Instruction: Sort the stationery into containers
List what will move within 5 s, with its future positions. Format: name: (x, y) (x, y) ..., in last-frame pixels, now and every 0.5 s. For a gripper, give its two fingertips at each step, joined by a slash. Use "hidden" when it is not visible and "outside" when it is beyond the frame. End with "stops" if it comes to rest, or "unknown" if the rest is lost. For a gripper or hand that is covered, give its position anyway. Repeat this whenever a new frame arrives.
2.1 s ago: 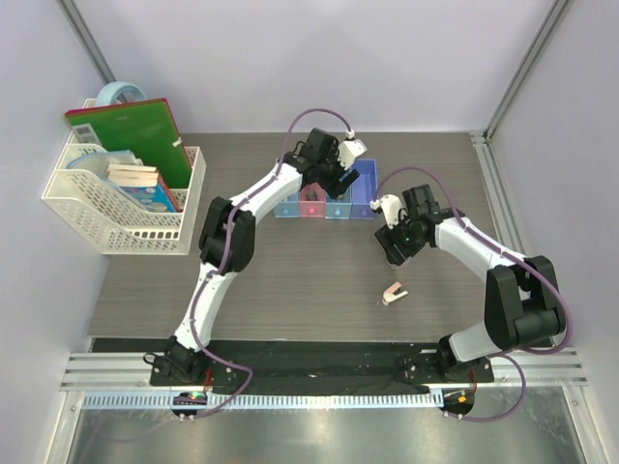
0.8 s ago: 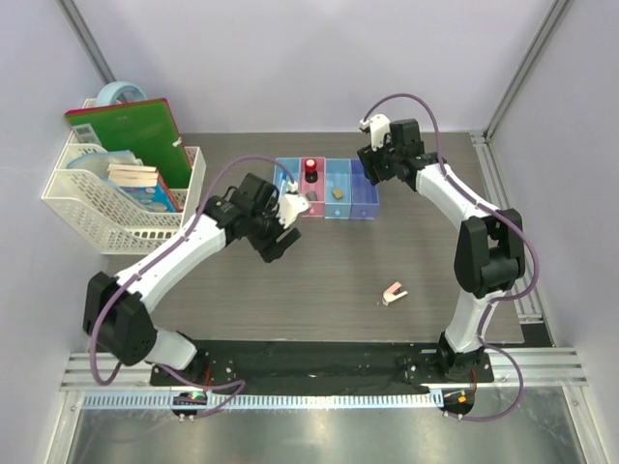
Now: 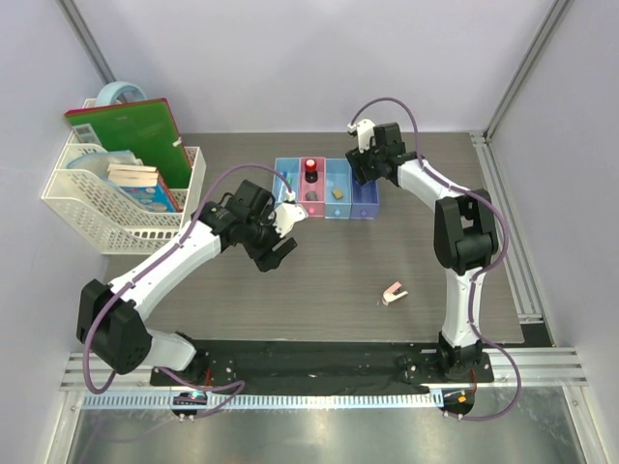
pink and white mini stapler: (394, 294) (394, 294) (394, 294) (394, 294) (394, 294) (391, 286) (379, 259) (378, 252) stops
robot's left gripper: (265, 244)/(278, 266) (266, 242)/(280, 263) (267, 229)/(282, 250) (263, 234)/(277, 257) (262, 238)/(275, 260) (263, 239)/(276, 261) (264, 240)/(277, 262) (264, 241)/(277, 263) (257, 241)/(268, 266) stops
robot's right gripper: (356, 176)/(372, 166) (356, 170)/(377, 157) (395, 239)/(412, 216) (398, 299)/(406, 276) (399, 309)/(403, 285) (403, 292)/(410, 268) (391, 256)/(403, 235) (385, 243)/(404, 225) (357, 253)/(381, 243) (360, 251)/(386, 245) (361, 258)/(387, 251)

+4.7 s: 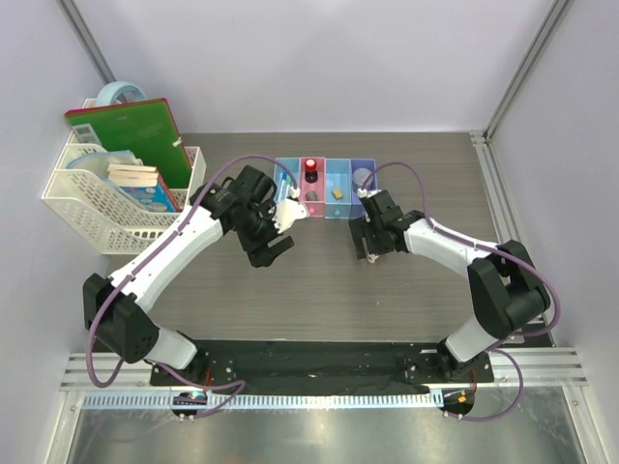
pink and white mini stapler: (378, 252) (375, 251) (372, 249) (373, 248) hidden hidden hidden hidden hidden (359, 196) (359, 196)
robot's left gripper: (260, 240)/(270, 264) (262, 240)/(271, 265) (262, 240)/(271, 265) (262, 240)/(272, 264) (264, 239)/(275, 263) (265, 240)/(276, 263) (266, 239)/(276, 263) (266, 239)/(277, 263) (268, 237)/(279, 261) (269, 224)/(283, 247) (255, 192)/(276, 210)
robot's right gripper: (360, 254)/(386, 247) (360, 261)/(386, 255) (359, 253)/(378, 248) (368, 248)/(379, 244) (360, 203)/(371, 198) (358, 181)/(369, 176) (361, 183)/(371, 178) (359, 192)/(369, 187) (357, 196)/(371, 189) (359, 187)/(376, 178) (370, 173)/(389, 165)

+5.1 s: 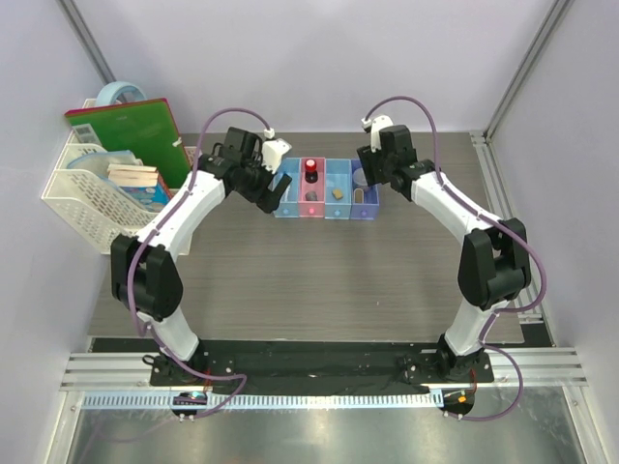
pink and white mini stapler: (359, 196) (359, 196) (359, 196) (359, 197) (359, 205) (360, 220) stops
clear round jar: (362, 178) (362, 178) (362, 178) (362, 179) (362, 180) hidden hidden (366, 202) stops
four-compartment colored organizer: (325, 188) (325, 188) (325, 188) (325, 190) (325, 196) (326, 209) stops
robot's left gripper: (255, 189)/(278, 207) (251, 178)/(277, 192) (248, 174)/(276, 184) (250, 183)/(277, 192) (257, 199)/(283, 210) (257, 206)/(283, 219) (253, 190)/(280, 204) (230, 172)/(262, 190) (206, 190)/(241, 202) (210, 177)/(244, 188) (251, 195)/(279, 209)
robot's right gripper: (369, 174)/(389, 166) (370, 176)/(399, 168) (370, 179)/(399, 172) (370, 186)/(398, 179) (366, 209)/(394, 200) (367, 224)/(395, 214) (372, 213)/(401, 201) (373, 192)/(404, 174) (378, 208)/(407, 189) (386, 207)/(418, 191) (395, 207)/(428, 191)

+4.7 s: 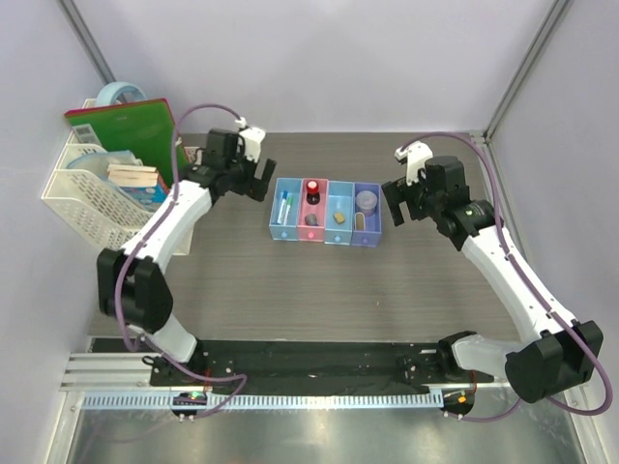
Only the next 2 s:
robot's left gripper: (237, 177)/(267, 190) (257, 203)/(283, 219) (257, 209)/(283, 226) (216, 169)/(252, 184) (194, 196)/(232, 207)

